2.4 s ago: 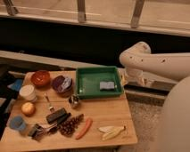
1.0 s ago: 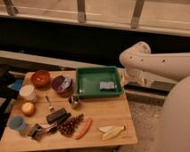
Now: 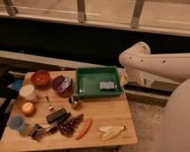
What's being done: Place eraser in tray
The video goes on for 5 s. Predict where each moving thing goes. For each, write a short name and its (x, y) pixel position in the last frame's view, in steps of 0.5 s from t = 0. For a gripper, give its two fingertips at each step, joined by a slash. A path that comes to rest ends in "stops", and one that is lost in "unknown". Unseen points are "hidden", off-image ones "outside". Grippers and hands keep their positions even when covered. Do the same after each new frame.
robot's right gripper: (124, 84)/(144, 84) (108, 81)/(127, 78) (102, 80)/(121, 77) (95, 81)/(114, 77) (79, 88)/(97, 81) (65, 99)/(82, 89) (61, 105)/(78, 94) (56, 107)/(71, 94) (47, 111)/(62, 97) (41, 113)/(55, 98) (42, 113)/(55, 98)

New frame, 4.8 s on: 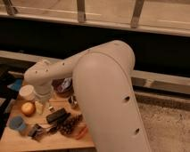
black rectangular eraser: (56, 116) (57, 116) (57, 116) (57, 115) (58, 115) (58, 115) (59, 114) (61, 112) (62, 107) (66, 98) (71, 92)
robot's right gripper: (42, 113)/(56, 98) (43, 114)/(56, 99) (46, 118)/(59, 103) (50, 119)/(62, 105) (51, 120)/(63, 106) (50, 120)/(61, 106) (51, 119)/(58, 110) (54, 114)/(55, 113) (55, 107)/(56, 106) (59, 96)/(60, 95) (63, 89)/(64, 88)

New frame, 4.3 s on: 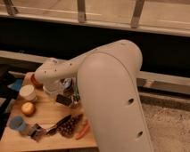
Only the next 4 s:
black rectangular eraser: (64, 100) (69, 94) (74, 88) (81, 84) (88, 81) (95, 78) (95, 79) (94, 81) (92, 83)
robot's right gripper: (57, 100)/(58, 99) (62, 91)/(63, 90) (67, 86)/(68, 85) (80, 79)/(81, 79) (83, 78)/(84, 77) (90, 75)/(91, 74) (95, 76)/(96, 76) (94, 77)/(94, 77) (85, 79)/(93, 77)

